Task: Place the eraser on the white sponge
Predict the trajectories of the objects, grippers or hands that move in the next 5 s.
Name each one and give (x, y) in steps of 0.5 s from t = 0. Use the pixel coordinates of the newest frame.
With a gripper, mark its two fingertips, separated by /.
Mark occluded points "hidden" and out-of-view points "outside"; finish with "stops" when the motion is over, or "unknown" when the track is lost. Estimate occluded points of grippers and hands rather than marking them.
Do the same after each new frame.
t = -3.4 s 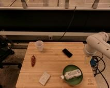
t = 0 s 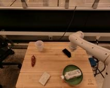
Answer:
robot's right gripper: (72, 57)/(68, 48) (71, 57)/(67, 48) (70, 57)/(65, 48) (69, 57)/(64, 49) (69, 57)/(64, 49) (68, 57)/(65, 48) (67, 57)/(65, 48) (67, 57)/(67, 49) (67, 57)/(67, 49) (66, 57)/(67, 50) (66, 57)/(67, 51)

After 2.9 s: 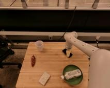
robot's right gripper: (67, 57)/(65, 48) (67, 57)/(66, 48) (67, 57)/(67, 49) (66, 57)/(67, 49) (66, 57)/(67, 51) (66, 55)/(67, 53) (67, 54)/(67, 53) (68, 54)/(68, 53) (68, 54)/(68, 53) (69, 54)/(69, 52) (69, 54)/(69, 52)

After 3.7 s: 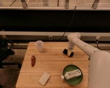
black rectangular eraser: (68, 53) (67, 53) (66, 54) (66, 54) (65, 54) (64, 55) (63, 55) (62, 55) (61, 56) (60, 56) (59, 56)
robot's right gripper: (68, 54)/(68, 53) (68, 54)/(68, 53) (69, 54)/(69, 52) (70, 54)/(70, 52) (70, 54)/(70, 52) (70, 54)/(70, 53) (69, 54)/(69, 53) (68, 54)/(68, 54) (66, 55)/(66, 54) (62, 56)/(62, 55) (59, 57)/(59, 56)

